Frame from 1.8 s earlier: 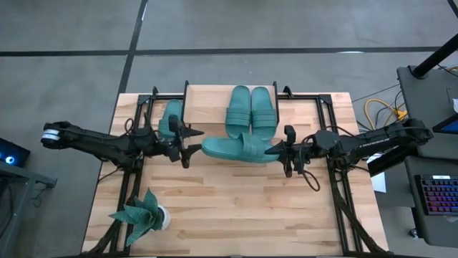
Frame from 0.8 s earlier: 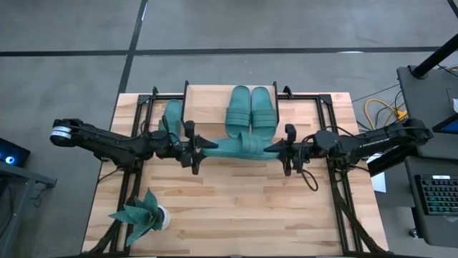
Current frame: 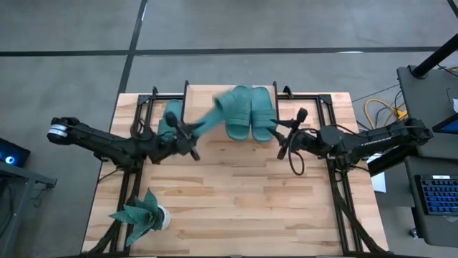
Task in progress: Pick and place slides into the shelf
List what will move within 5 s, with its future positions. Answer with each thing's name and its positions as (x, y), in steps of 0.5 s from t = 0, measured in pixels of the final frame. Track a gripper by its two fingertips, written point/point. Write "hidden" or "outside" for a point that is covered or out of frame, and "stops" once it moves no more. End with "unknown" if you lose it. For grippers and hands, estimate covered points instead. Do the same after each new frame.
teal slide sandal: (215, 114) (209, 100) (206, 95) (203, 95) (200, 95) (199, 96) (201, 100) (203, 104) stops
robot's left gripper: (205, 123)/(206, 125) (197, 117)/(198, 118) (200, 112)/(201, 113) (198, 105)/(199, 107) (199, 108)/(199, 109) (198, 113)/(198, 114) (197, 113)/(198, 116) (199, 117)/(200, 119) (200, 118)/(201, 122) stops

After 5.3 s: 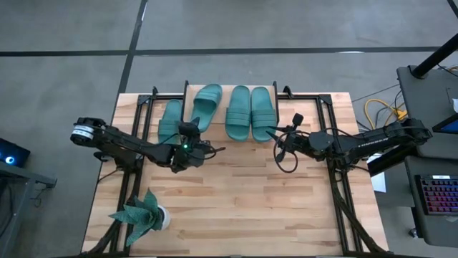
robot's left gripper: (199, 118)/(201, 125) (197, 120)/(199, 128) (200, 126)/(201, 136) (202, 131)/(203, 143) (197, 111)/(203, 122) (204, 113)/(205, 123) (204, 103)/(205, 114) (207, 97)/(207, 107) (209, 96)/(209, 104) (206, 97)/(206, 97) (201, 89)/(201, 90)

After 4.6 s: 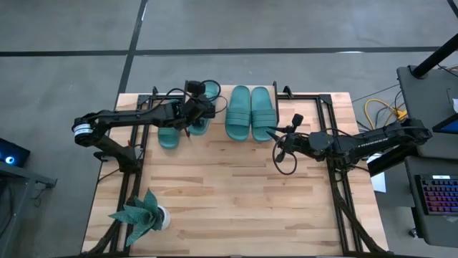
teal slide sandal: (203, 108) (202, 103) (201, 98) stops
robot's left gripper: (205, 95)/(205, 95) (201, 87)/(201, 87) (200, 84)/(200, 84) (200, 83)/(200, 83) (201, 83)/(201, 86) (201, 81)/(201, 88) (202, 82)/(202, 89) (202, 82)/(202, 89) (202, 84)/(202, 91) (197, 96)/(198, 104) (183, 103)/(185, 111)

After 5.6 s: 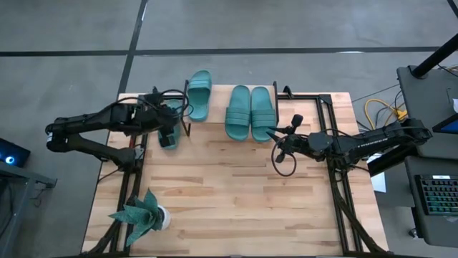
robot's left gripper: (173, 112)/(175, 121) (173, 123)/(176, 131) (165, 127)/(166, 134) (167, 111)/(170, 117) (163, 104)/(168, 107) (159, 106)/(164, 109) (162, 107)/(166, 111) (164, 114)/(168, 118) (168, 116)/(172, 120) (168, 120)/(171, 124) (166, 122)/(169, 125)

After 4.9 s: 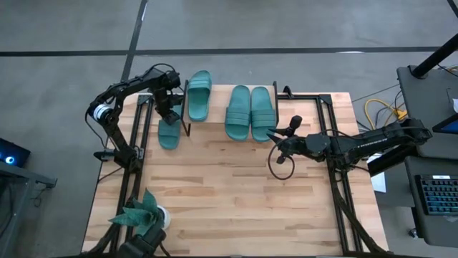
teal slide sandal: (170, 125) (169, 127) (169, 128) (169, 128) (167, 129) (161, 127) (154, 119) (151, 107) (148, 96) (153, 87) (180, 76)
robot's left gripper: (166, 121)/(169, 125) (166, 123)/(169, 126) (166, 124)/(168, 127) (167, 125)/(170, 129) (169, 127)/(169, 128) (159, 129)/(159, 129) (156, 121)/(156, 121) (151, 109)/(151, 109) (147, 97)/(147, 97) (149, 93)/(149, 93) (174, 83)/(174, 83)

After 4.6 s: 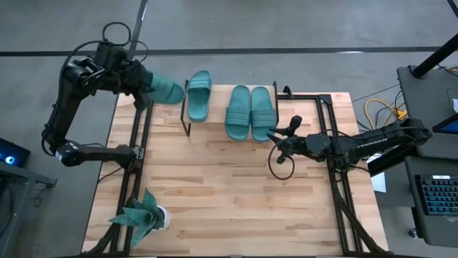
teal slide sandal: (155, 85) (187, 73) (213, 72) (219, 64) (225, 68) (231, 74) (239, 76) (251, 74) (262, 73) (267, 75) (264, 83)
robot's left gripper: (152, 90)/(152, 90) (181, 82)/(181, 82) (208, 82)/(208, 82) (217, 75)/(217, 75) (219, 79)/(219, 79) (219, 81)/(219, 81) (212, 64)/(214, 77) (202, 68)/(203, 77) (211, 78)/(210, 82) (219, 93)/(218, 92) (220, 92)/(218, 91)
robot's right gripper: (266, 134)/(268, 129) (265, 131)/(267, 126) (262, 110)/(266, 101) (248, 91)/(253, 80) (243, 78)/(247, 71) (248, 76)/(248, 75) (268, 75)/(268, 74) (287, 70)/(288, 69) (288, 74)/(289, 73) (294, 76)/(294, 75) (291, 82)/(291, 81)

